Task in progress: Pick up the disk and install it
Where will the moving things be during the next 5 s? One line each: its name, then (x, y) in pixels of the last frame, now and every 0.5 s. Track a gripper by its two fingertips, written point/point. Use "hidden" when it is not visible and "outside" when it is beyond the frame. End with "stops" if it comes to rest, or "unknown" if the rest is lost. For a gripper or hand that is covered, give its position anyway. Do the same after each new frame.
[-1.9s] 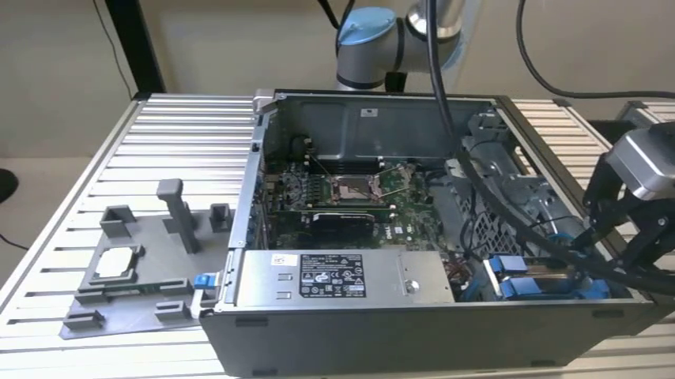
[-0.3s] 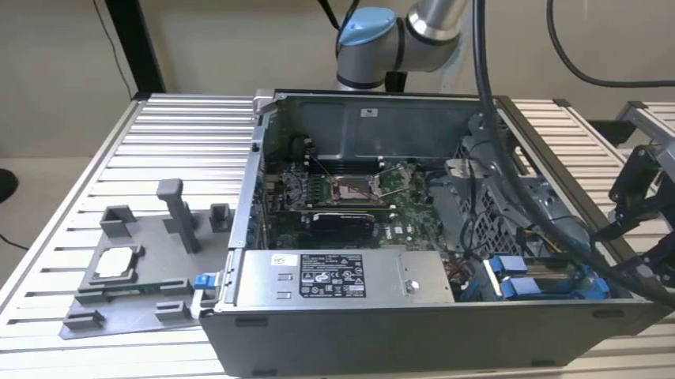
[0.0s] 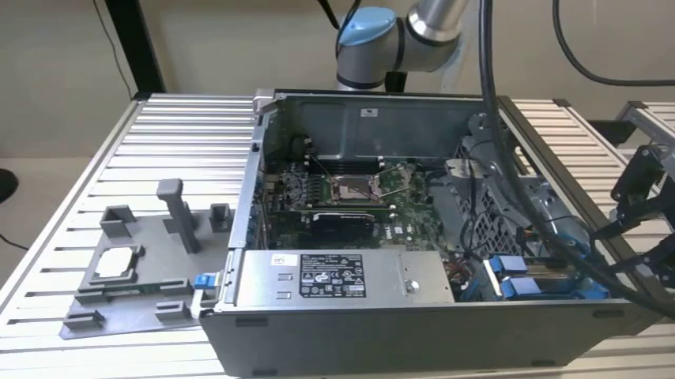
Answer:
thin black drive cable: (559, 231) (559, 232) (558, 232) (553, 229) (546, 225) (543, 222) (542, 220) (541, 218) stops
gripper: (611, 249)/(611, 249) (620, 263)/(620, 263) (613, 265)/(613, 265) (599, 260)/(599, 260) (586, 255)/(586, 255) (581, 247)/(581, 247) (579, 237)/(579, 237) (577, 234)/(577, 234) (574, 230)/(574, 230) (565, 191)/(601, 262) (565, 189)/(599, 260)

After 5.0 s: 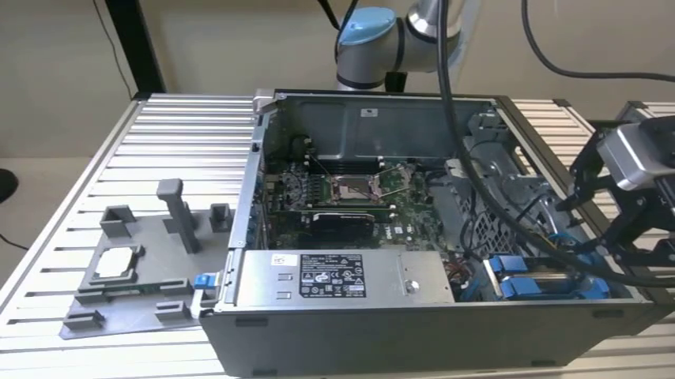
thin black drive cable: (540, 214) (540, 216) (540, 218) (539, 217) (538, 215) (537, 212) (537, 208) (534, 213) (532, 217) (530, 221) (527, 225)
gripper: (565, 189)/(599, 260) (564, 188)/(598, 258) (571, 225)/(571, 225) (569, 223)/(569, 223) (567, 214)/(567, 214) (571, 203)/(571, 203) (571, 200)/(571, 200) (559, 201)/(559, 201) (552, 208)/(552, 208) (550, 219)/(550, 219) (549, 230)/(549, 230)

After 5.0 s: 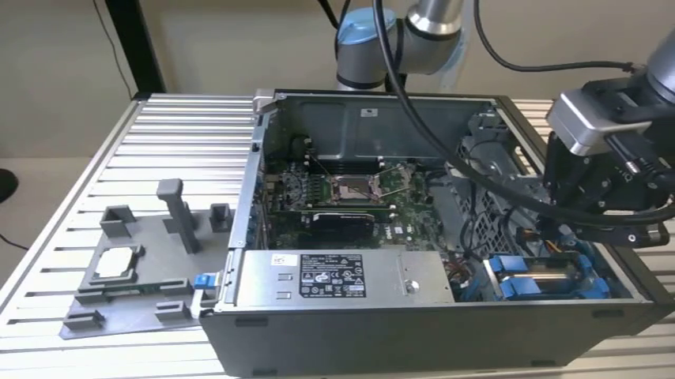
thin black drive cable: (527, 225) (529, 226) (530, 227) (531, 228) (532, 229) (535, 229) (540, 227) (543, 225) stops
gripper: (549, 230)/(549, 230) (547, 239)/(547, 239) (546, 242)/(546, 242) (543, 243)/(543, 243) (548, 244)/(548, 244) (560, 247)/(560, 247) (572, 249)/(572, 249) (571, 210)/(618, 282) (580, 209)/(627, 281) (580, 200)/(623, 273) (584, 194)/(625, 267)

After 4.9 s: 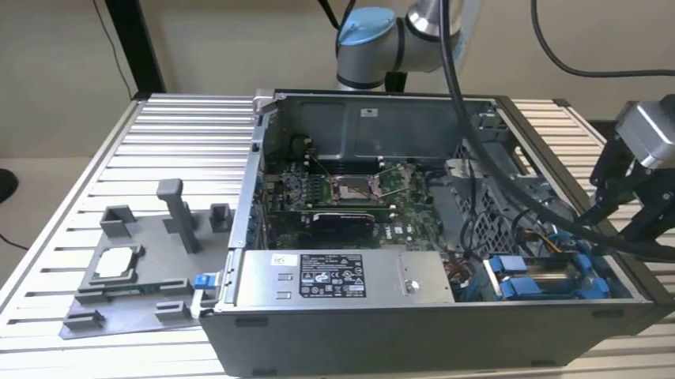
gripper: (583, 195)/(624, 268) (587, 191)/(627, 264) (593, 190)/(633, 262) (598, 189)/(638, 261) (595, 177)/(629, 250) (598, 180)/(632, 253) (594, 182)/(631, 256) (592, 183)/(631, 257) (590, 184)/(631, 258) (587, 184)/(631, 258) (585, 185)/(631, 259)

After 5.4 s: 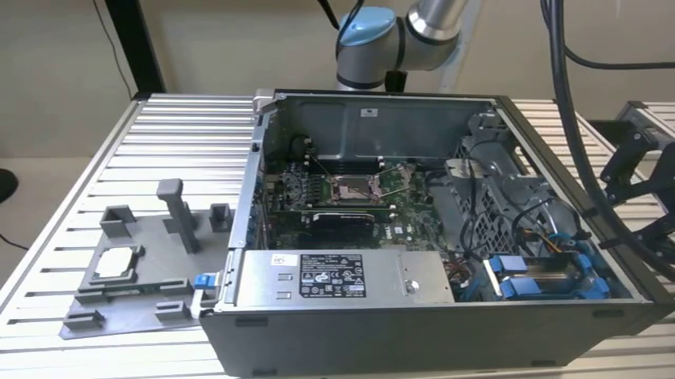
gripper: (586, 188)/(634, 261) (591, 193)/(639, 269) (592, 195)/(639, 272) (590, 190)/(633, 267) (591, 195)/(632, 272) (594, 195)/(632, 273) (595, 187)/(628, 265) (602, 190)/(633, 270) (603, 196)/(633, 277) (600, 197)/(630, 277) (596, 197)/(624, 276)

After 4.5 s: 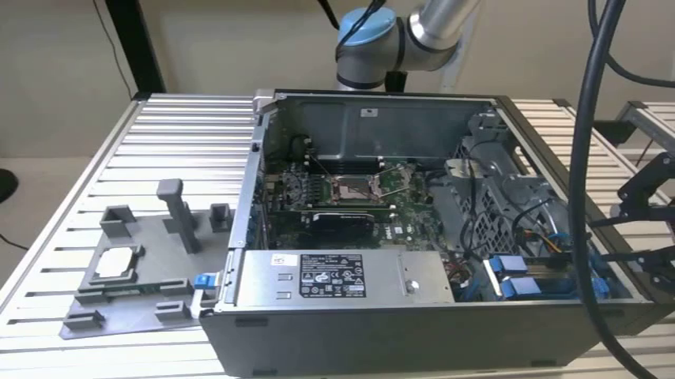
gripper: (600, 197)/(630, 277) (596, 197)/(624, 276) (592, 192)/(618, 271) (588, 194)/(612, 273) (588, 194)/(612, 273) (589, 234)/(589, 234) (588, 233)/(588, 233) (588, 232)/(588, 232) (587, 231)/(587, 231) (584, 228)/(584, 228) (578, 227)/(578, 227)

